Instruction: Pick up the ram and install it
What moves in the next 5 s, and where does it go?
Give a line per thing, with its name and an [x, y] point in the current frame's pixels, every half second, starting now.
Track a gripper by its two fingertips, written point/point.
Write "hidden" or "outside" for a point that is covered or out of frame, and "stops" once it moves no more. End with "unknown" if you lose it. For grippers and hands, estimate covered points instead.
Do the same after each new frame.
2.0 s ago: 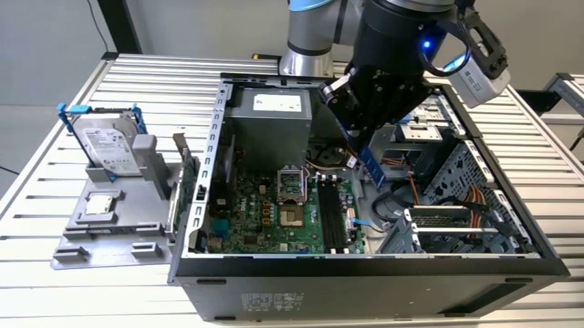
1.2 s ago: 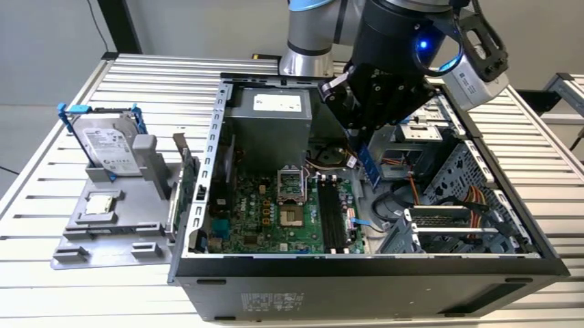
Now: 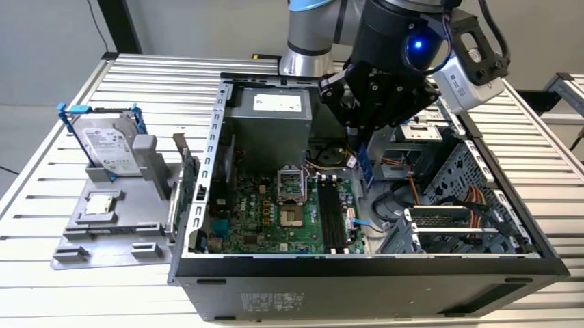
blue RAM stick: [360, 156] [360, 156] [364, 157] [370, 158] [377, 159] [379, 160] stops
gripper: [357, 145]/[357, 145] [357, 145]/[357, 145] [359, 145]/[359, 145] [367, 146]/[367, 146] [373, 147]/[373, 147] stops

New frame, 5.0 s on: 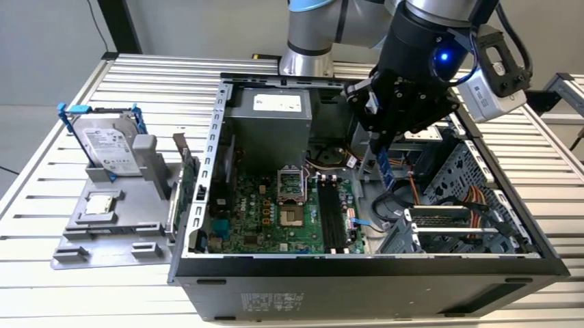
blue RAM stick: [381, 162] [380, 164] [379, 166] [378, 169] [377, 171] [376, 173] [374, 176] [372, 178] [370, 180] [369, 183] [367, 185]
gripper: [377, 149]/[377, 149] [377, 150]/[377, 150] [376, 151]/[376, 151] [375, 154]/[375, 154] [374, 157]/[374, 157] [373, 159]/[373, 159] [371, 162]/[371, 162] [369, 165]/[369, 165] [368, 170]/[368, 170] stops

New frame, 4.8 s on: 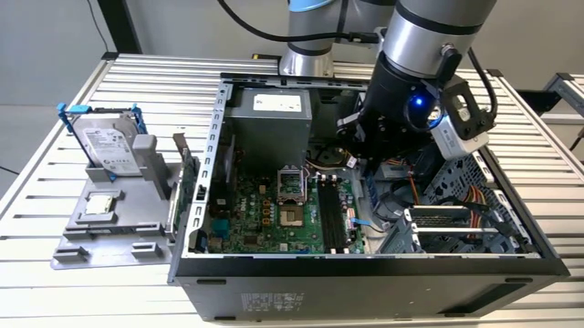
blue RAM stick: [368, 184] [366, 186] [365, 189] [363, 191] [362, 194] [360, 196] [358, 199] [355, 202] stops
gripper: [366, 172]/[366, 172] [365, 174]/[365, 174] [364, 176]/[364, 176] [363, 179]/[363, 179] [360, 182]/[360, 182] [356, 185]/[356, 185] [355, 189]/[355, 189] [353, 192]/[353, 192] [352, 195]/[352, 195] stops

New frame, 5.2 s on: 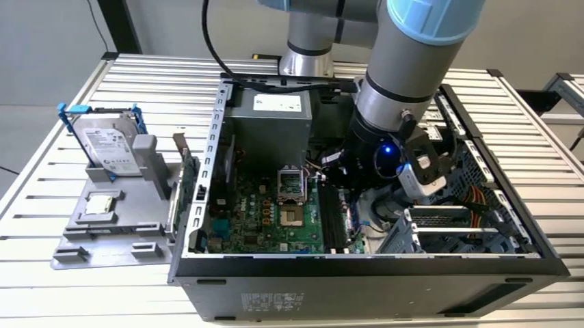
blue RAM stick: [352, 206] [351, 207] [350, 209] [349, 210] [348, 211] [347, 212] stops
gripper: [350, 199]/[350, 199] [349, 200]/[349, 200] [348, 201]/[348, 201] [346, 202]/[346, 202] [345, 203]/[345, 203] [344, 204]/[344, 204] stops

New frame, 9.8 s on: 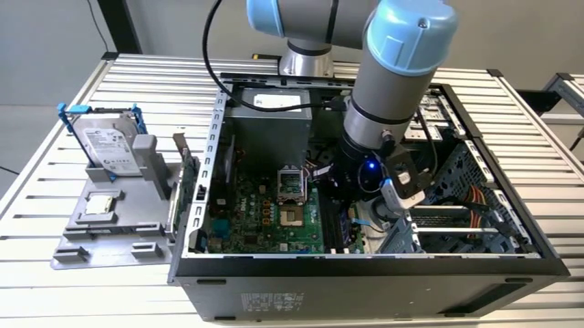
gripper: [341, 210]/[341, 210] [340, 210]/[340, 210] [366, 206]/[317, 204] [367, 205]/[317, 203] [370, 198]/[319, 196] [373, 193]/[320, 191] [345, 197]/[345, 197] stops

